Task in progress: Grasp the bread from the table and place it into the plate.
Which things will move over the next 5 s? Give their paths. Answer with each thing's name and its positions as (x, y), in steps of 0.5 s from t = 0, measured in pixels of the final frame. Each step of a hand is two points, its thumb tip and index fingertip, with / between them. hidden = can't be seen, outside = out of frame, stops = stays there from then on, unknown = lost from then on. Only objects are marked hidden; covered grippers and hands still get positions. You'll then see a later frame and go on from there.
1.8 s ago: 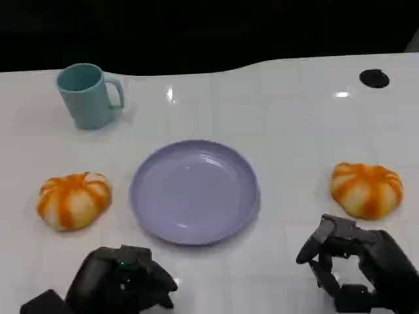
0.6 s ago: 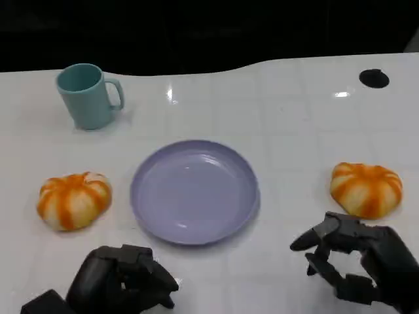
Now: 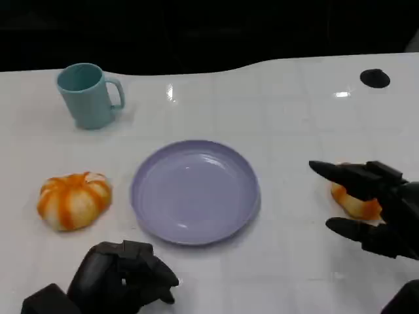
orange striped ring bread: (366, 190) (366, 190) (366, 190) (363, 190) (365, 197) (372, 208) (373, 208) (373, 207) (373, 207) (373, 206) (372, 202)
hand on the right: (327, 223)/(310, 164) (361, 220)/(342, 150) (361, 223)/(342, 157) (355, 214)/(335, 169) (351, 206)/(333, 188) (348, 201)/(335, 203) (346, 198)/(327, 197) (341, 199)/(314, 184) (354, 215)/(315, 170) (370, 224)/(334, 173) (376, 223)/(348, 178)

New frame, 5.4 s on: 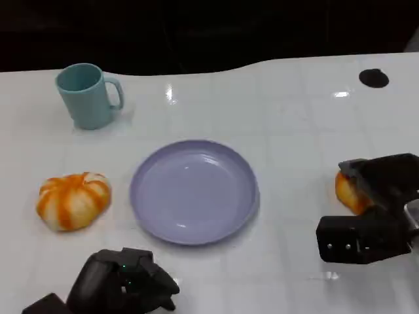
orange striped ring bread: (368, 190) (351, 179) (324, 167) (264, 166) (212, 167) (194, 177) (176, 177) stops
hand on the right: (364, 213)/(343, 173) (349, 206)/(327, 169) (330, 200)/(304, 166) (272, 198)/(244, 167) (222, 199)/(191, 169) (206, 209)/(172, 171) (201, 211)/(173, 167) (221, 224)/(196, 173) (266, 236)/(247, 205) (309, 247)/(293, 245) (324, 259)/(310, 259)

